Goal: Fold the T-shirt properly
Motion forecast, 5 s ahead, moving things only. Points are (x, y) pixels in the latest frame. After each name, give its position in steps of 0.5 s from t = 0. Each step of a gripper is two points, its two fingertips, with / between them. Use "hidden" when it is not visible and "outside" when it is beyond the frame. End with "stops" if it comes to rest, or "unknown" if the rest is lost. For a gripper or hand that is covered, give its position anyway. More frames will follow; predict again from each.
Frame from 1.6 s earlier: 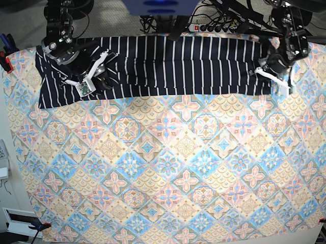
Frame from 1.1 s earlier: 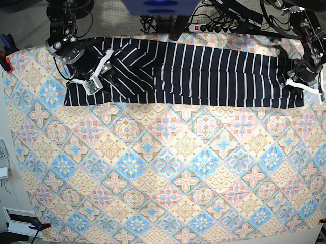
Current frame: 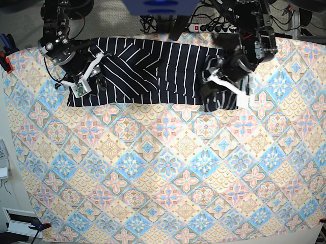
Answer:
navy striped T-shirt: (152, 73) (152, 73) (152, 73) (151, 73) (152, 73) (151, 73) (148, 73) (150, 74) (157, 75) (160, 76) (160, 76)
robot's left gripper: (202, 90)/(200, 90) (188, 87)/(186, 87) (177, 82)/(175, 82) (192, 86)/(180, 85) (243, 81)/(231, 81) (243, 78)/(232, 80) (225, 76)/(213, 77) (220, 78)/(219, 78) (235, 78)/(234, 78) stops
robot's right gripper: (104, 82)/(96, 87) (85, 86)/(77, 90) (86, 87)/(77, 90) (86, 87)/(77, 90) (87, 86)/(78, 90) (87, 86)/(79, 90) (87, 86)/(79, 90) (87, 86)/(78, 90) (69, 78)/(60, 80) (79, 74)/(68, 76) (88, 71)/(78, 73)

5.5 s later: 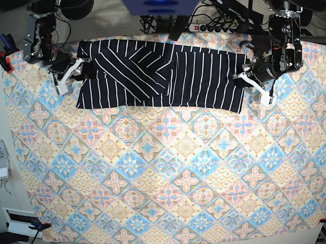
navy striped T-shirt: (160, 76) (159, 84) (158, 92) (157, 100) (176, 96) (181, 96) (181, 96) (182, 89) (182, 89) (182, 89) (178, 91)
robot's left gripper: (237, 80)/(235, 80) (236, 80)/(234, 80) (215, 86)/(214, 86) (210, 86)/(209, 87) (210, 87)/(209, 87) (210, 87)/(209, 87) (211, 85)/(209, 86) (223, 91)/(216, 93) (219, 80)/(215, 80) (190, 61)/(189, 61) (202, 65)/(202, 65)
robot's right gripper: (97, 67)/(88, 68) (102, 69)/(100, 69) (84, 98)/(83, 99) (115, 108)/(113, 109) (170, 101)/(169, 102) (198, 88)/(197, 90) (201, 84)/(196, 97) (174, 103)/(166, 115) (153, 121)/(148, 129) (160, 124)/(159, 124) (154, 120)/(153, 121)

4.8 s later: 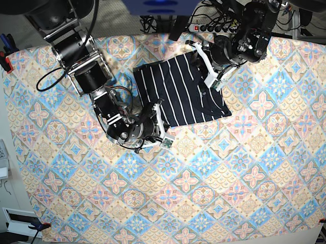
navy striped T-shirt: (181, 89) (174, 94) (167, 103) (167, 105) (167, 107) (166, 109) (150, 118) (125, 131) stops
robot's left gripper: (195, 57)/(195, 57) (205, 79)/(205, 78) (198, 111)/(198, 111) (206, 130)/(206, 130) (261, 93)/(261, 93) (254, 88)/(254, 88) (248, 86)/(248, 86) (243, 86)/(243, 86) (242, 86)/(241, 86) (236, 89)/(236, 89) (237, 89)/(236, 89)
robot's right gripper: (160, 123)/(159, 123) (134, 107)/(133, 108) (128, 88)/(127, 89) (139, 87)/(139, 88) (183, 97)/(183, 98) (190, 86)/(190, 87) (164, 103)/(163, 104) (127, 134)/(126, 134) (133, 122)/(133, 122) (149, 99)/(148, 100) (145, 102)/(144, 103)

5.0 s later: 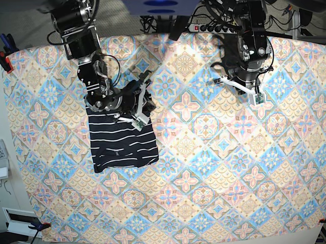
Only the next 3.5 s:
navy striped T-shirt: (122, 131) (103, 146) (98, 149) stops
robot's left gripper: (237, 89)/(236, 89) (236, 89)/(236, 89) (236, 87)/(235, 87) (233, 67)/(233, 67) (230, 35)/(229, 35) (217, 5)/(216, 5) outside outside
robot's right gripper: (145, 102)/(144, 103) (120, 119)/(119, 120) (118, 130)/(117, 131) (92, 87)/(91, 87) (71, 43)/(71, 43) (75, 1)/(74, 1) outside outside

